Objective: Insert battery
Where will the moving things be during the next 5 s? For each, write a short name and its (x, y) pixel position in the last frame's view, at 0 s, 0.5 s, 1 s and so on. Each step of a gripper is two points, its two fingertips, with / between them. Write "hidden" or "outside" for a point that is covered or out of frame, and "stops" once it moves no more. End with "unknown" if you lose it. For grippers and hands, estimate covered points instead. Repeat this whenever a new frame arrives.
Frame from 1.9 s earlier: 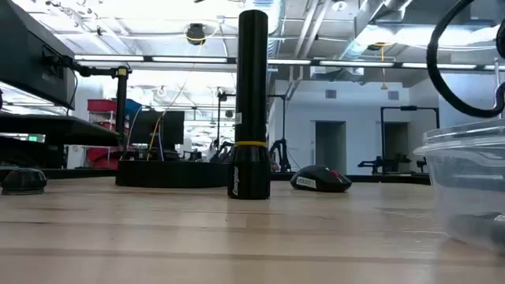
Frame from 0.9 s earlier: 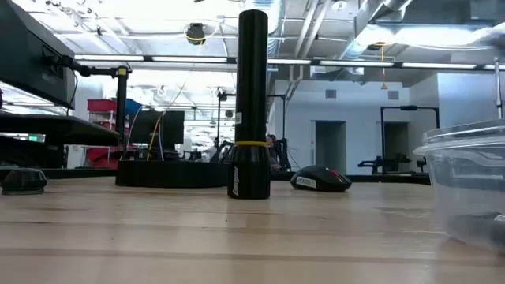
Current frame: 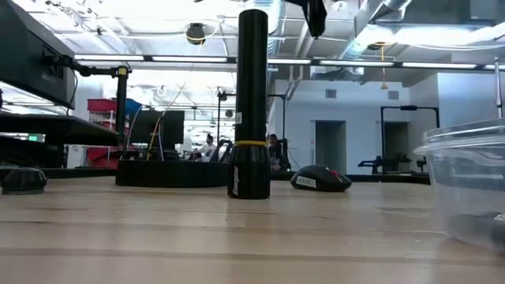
right gripper: (256, 0)/(264, 0) (245, 0)/(254, 10) (245, 1)/(254, 11) (246, 1)/(254, 10) (247, 1)/(253, 10) (245, 1)/(252, 9) (239, 0)/(247, 9) (235, 0)/(244, 9) (237, 1)/(244, 10) (235, 1)/(247, 7) (234, 3)/(260, 0)

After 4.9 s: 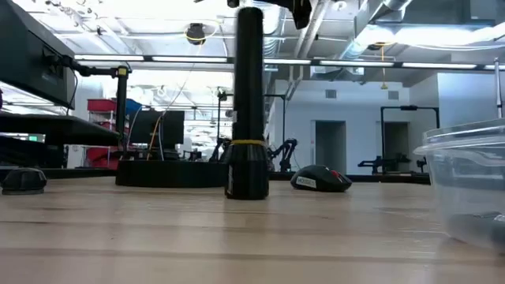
right gripper: (230, 3)/(257, 0) (249, 0)/(272, 0) (245, 0)/(260, 3) (242, 0)/(256, 8) (243, 1)/(257, 17) outside outside outside outside outside outside

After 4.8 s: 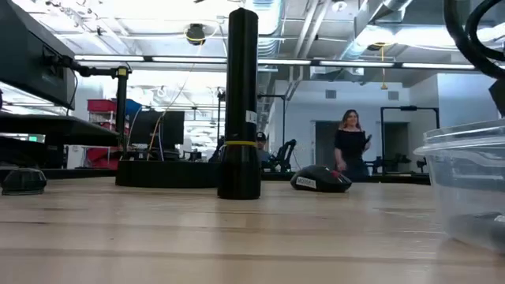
right gripper: outside outside outside outside outside outside outside outside (339, 0)/(336, 6) (319, 31)/(317, 45) (281, 80)/(284, 105)

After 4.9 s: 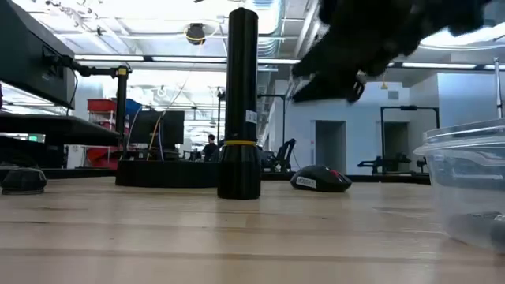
black flashlight with yellow ring: (241, 106) (241, 106) (260, 79) (287, 55) (320, 49) (321, 45) (296, 34) (266, 24) (263, 33) (260, 44) (241, 93)
right gripper: (291, 73)/(292, 99) (241, 110)/(251, 131) (254, 85)/(268, 97) (280, 62)/(288, 72) (324, 50)/(305, 77) (328, 44)/(306, 74) (294, 33)/(288, 54) (252, 24)/(267, 32) (247, 35)/(259, 45) (241, 47)/(251, 59) (220, 99)/(221, 103)

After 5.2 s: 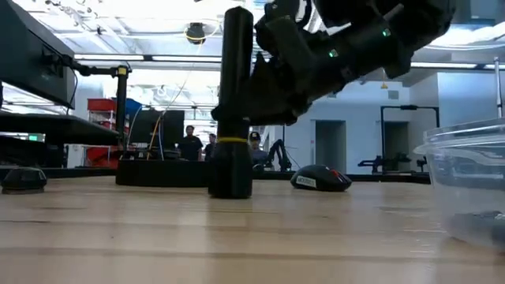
left gripper: outside outside outside (76, 54)/(88, 69) (63, 92)/(76, 103) (42, 146)/(58, 150) (26, 165)/(50, 162) (9, 184)/(41, 174) (5, 192)/(38, 178) (5, 192)/(42, 183) (4, 193)/(40, 186)
right gripper: (212, 114)/(223, 118) (220, 96)/(232, 110) (294, 51)/(295, 81) (344, 33)/(342, 50) (346, 38)/(348, 41) (348, 40)/(350, 43) (348, 40)/(349, 43) (347, 40)/(349, 43) (347, 41)/(349, 44) (355, 8)/(351, 47) (357, 1)/(351, 48)

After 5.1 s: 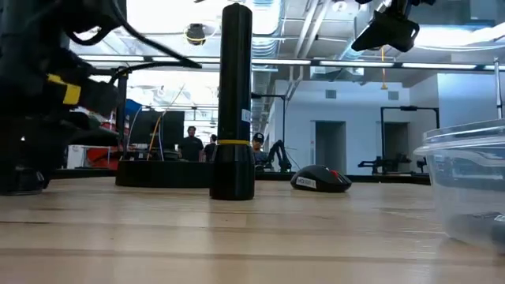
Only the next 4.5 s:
black flashlight with yellow ring: (234, 103) (234, 103) (234, 103) (234, 103) (234, 103) (234, 103) (234, 103) (235, 104) (237, 108) (284, 88)
black flashlight end cap: (21, 181) (22, 181) (23, 181) (40, 139) (68, 68) (95, 6) (98, 5) (98, 4) (98, 5) (112, 2)
left gripper: (4, 193)/(39, 187) (6, 193)/(37, 187) (9, 193)/(35, 186) (28, 149)/(50, 147) (59, 78)/(77, 83) (91, 13)/(101, 21) (93, 11)/(103, 18) (93, 10)/(103, 17) (93, 11)/(103, 18) (104, 9)/(123, 13)
right gripper: (357, 1)/(351, 48) (357, 2)/(352, 48) (357, 2)/(353, 49) (355, 8)/(350, 53) (322, 41)/(322, 79) (245, 106)/(260, 130) (209, 125)/(230, 139) (203, 126)/(220, 135) (207, 127)/(221, 134) (266, 116)/(285, 102)

